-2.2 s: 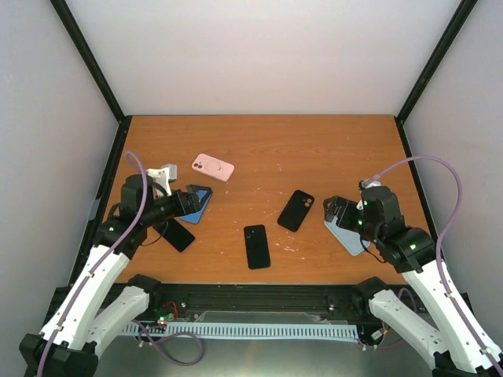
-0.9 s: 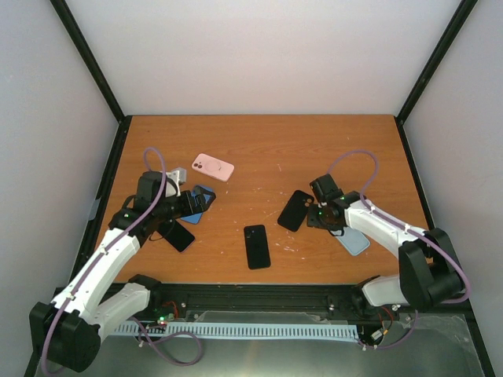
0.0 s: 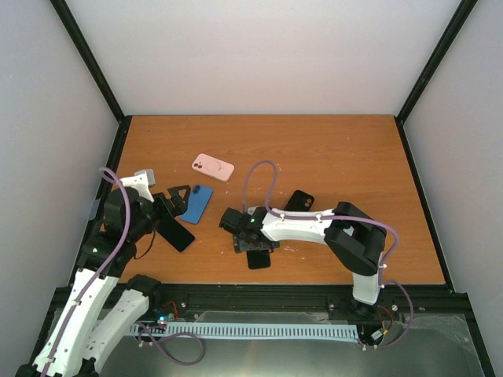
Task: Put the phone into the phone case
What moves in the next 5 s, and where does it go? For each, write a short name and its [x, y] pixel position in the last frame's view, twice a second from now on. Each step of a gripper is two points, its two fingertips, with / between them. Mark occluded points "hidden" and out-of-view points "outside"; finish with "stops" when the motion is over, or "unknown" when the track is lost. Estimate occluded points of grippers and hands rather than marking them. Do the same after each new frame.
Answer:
black phone: [257, 247] [257, 247] [258, 247] [256, 249] [252, 250] [246, 250] [242, 252] [242, 250] [244, 247] [249, 244] [276, 228]
robot's left gripper: [163, 194]/[188, 187] [169, 198]/[192, 190] [194, 214]/[212, 206] [211, 227]/[224, 219] [222, 235]/[233, 227] [229, 235]/[236, 228] [233, 233]/[234, 232] [231, 231]/[231, 230] [230, 229]/[231, 228] [228, 232]/[233, 224] [220, 224]/[232, 210]
robot's right gripper: [242, 244]/[269, 240] [244, 247]/[267, 243] [245, 247]/[266, 242] [248, 251]/[266, 242] [242, 252]/[259, 241] [236, 254]/[251, 240] [233, 257]/[250, 241] [228, 264]/[241, 248] [240, 254]/[246, 247] [246, 251]/[248, 249] [276, 229]/[279, 229]

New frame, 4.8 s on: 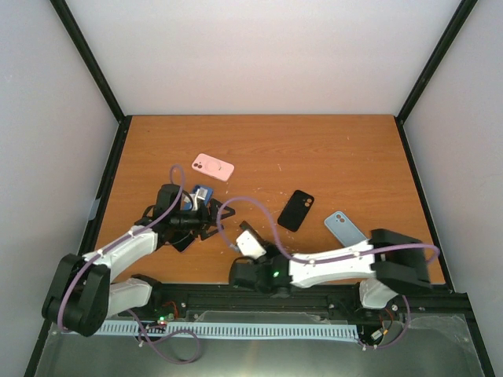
black phone: [259, 241] [301, 209] [322, 209] [303, 206] [280, 214] [275, 216] [266, 220] [256, 221] [253, 221] [255, 224] [256, 226]
black phone case: [296, 210] [296, 210] [296, 210] [281, 214] [258, 224] [257, 225] [256, 225] [255, 223] [254, 222] [255, 225] [256, 226]
robot's left gripper: [223, 227]/[234, 212] [216, 224]/[231, 213] [216, 224]/[232, 214] [219, 223]/[234, 213] [228, 225]/[241, 216] [230, 227]/[242, 217] [230, 230]/[242, 221] [234, 230]/[242, 222] stops
robot's right gripper: [258, 244]/[260, 243] [307, 209]/[310, 209] [323, 208]/[325, 209] [303, 203]/[305, 203] [282, 215]/[284, 216] [281, 213]/[282, 214] [264, 221]/[266, 222] [256, 221]/[258, 222] [253, 221]/[254, 222] [256, 227]/[263, 230] [259, 226]/[272, 230]

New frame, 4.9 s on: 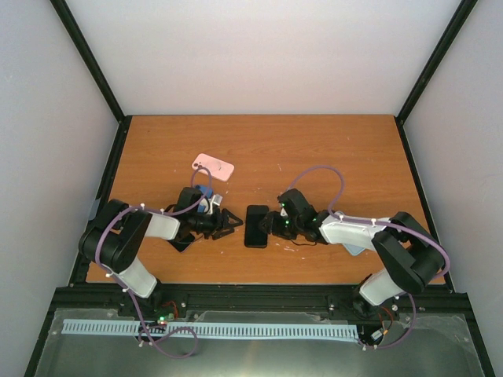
black phone: [256, 226] [256, 226] [254, 226] [249, 225] [245, 223] [246, 224] [247, 224] [248, 224] [258, 212] [255, 210] [252, 212]
black phone case: [256, 226] [256, 226] [254, 226] [249, 225] [245, 223] [246, 224] [247, 224] [248, 224] [258, 212] [255, 210] [252, 212]
robot's left gripper: [234, 230]/[242, 223] [235, 228]/[242, 222] [242, 231]/[246, 227] [240, 232]/[246, 227] [237, 233]/[244, 227] [236, 234]/[244, 228] [236, 234]/[244, 228] [236, 234]/[243, 228] [237, 221]/[245, 216] [243, 217]/[244, 216] [244, 216]/[244, 216]
robot's right gripper: [259, 226]/[270, 230] [255, 225]/[269, 230] [251, 223]/[263, 229] [251, 222]/[261, 229] [244, 216]/[252, 224] [244, 224]/[249, 229] [248, 227]/[250, 229] [250, 230]/[252, 231] [262, 222]/[263, 223] [262, 220]/[263, 220] [258, 220]/[259, 220]

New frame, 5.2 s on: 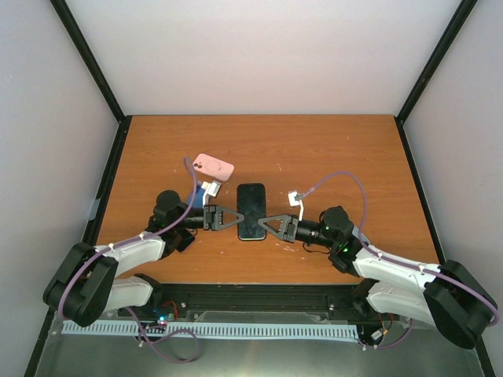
black phone: [251, 212] [251, 219] [249, 225] [250, 224] [252, 217] [253, 204] [254, 197] [255, 197] [255, 201] [255, 206] [255, 207]
black phone case: [251, 212] [251, 219] [249, 225] [250, 224] [252, 217] [253, 204] [254, 197] [255, 197] [255, 201] [255, 206] [255, 207]
robot's left gripper: [244, 217]/[244, 217] [242, 225]/[242, 225] [241, 230]/[240, 230] [242, 227]/[242, 227] [245, 224]/[245, 225] [245, 206]/[246, 206] [246, 202]/[247, 202] [246, 202]/[246, 202] [246, 206]/[247, 206] stops
robot's right gripper: [258, 221]/[260, 221] [261, 214]/[266, 212] [257, 201]/[264, 200] [262, 199]/[263, 199] [265, 202]/[271, 201] [263, 220]/[274, 221] [263, 217]/[268, 219] [266, 219]/[267, 219] [268, 222]/[269, 223] [266, 219]/[276, 221] [266, 219]/[266, 219]

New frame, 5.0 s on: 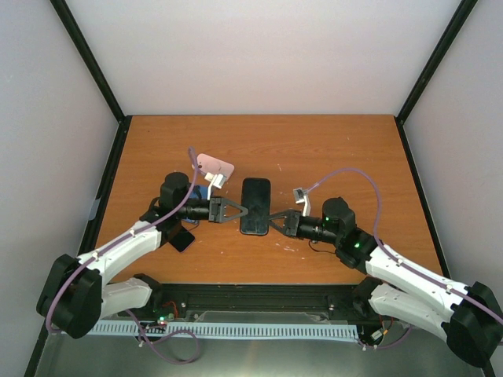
black phone: [255, 207] [255, 206] [255, 202] [256, 200] [261, 198] [273, 182] [274, 189] stops
black phone case: [255, 207] [255, 206] [255, 202] [256, 200] [261, 198] [273, 182] [274, 189] stops
robot's left gripper: [246, 211]/[247, 210] [247, 212]/[248, 211] [247, 206]/[248, 206] [248, 205]/[248, 204] [247, 207]/[248, 207] [264, 189]/[265, 188] [266, 192]/[270, 190] [251, 189]/[268, 183] [207, 190]/[231, 182] [175, 207]/[198, 190] [158, 226]/[175, 204]
robot's right gripper: [265, 219]/[266, 219] [265, 220]/[268, 224] [262, 221]/[268, 226] [264, 221]/[265, 222] [266, 221]/[273, 228] [284, 219]/[300, 229] [292, 221]/[312, 231] [296, 224]/[319, 232] [299, 229]/[325, 234] [316, 222]/[332, 225] [317, 225]/[331, 227]

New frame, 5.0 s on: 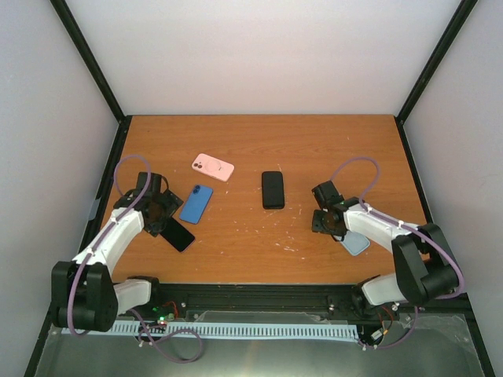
light blue phone case: [347, 233] [347, 233] [344, 233] [324, 237] [297, 240] stops
black phone with reddish edge: [174, 232] [174, 232] [174, 232] [174, 232] [174, 232] [174, 232] [174, 232] [178, 235] [195, 241] [199, 242] [200, 242]
robot's left gripper: [158, 225]/[176, 203] [161, 238]/[178, 215] [160, 239]/[178, 216] [159, 237]/[176, 214] [160, 241]/[177, 218] [159, 242]/[176, 221] [158, 239]/[176, 220] [162, 238]/[178, 223] [180, 242]/[196, 228] [186, 244]/[204, 228] [186, 246]/[204, 231]
robot's right gripper: [317, 226]/[332, 228] [317, 221]/[332, 222] [320, 222]/[324, 223] [300, 221]/[300, 221] [283, 220]/[284, 221] [278, 205]/[291, 220] [278, 204]/[293, 217] [277, 203]/[295, 213] [279, 209]/[297, 217] [277, 215]/[295, 222] [274, 216]/[292, 223]

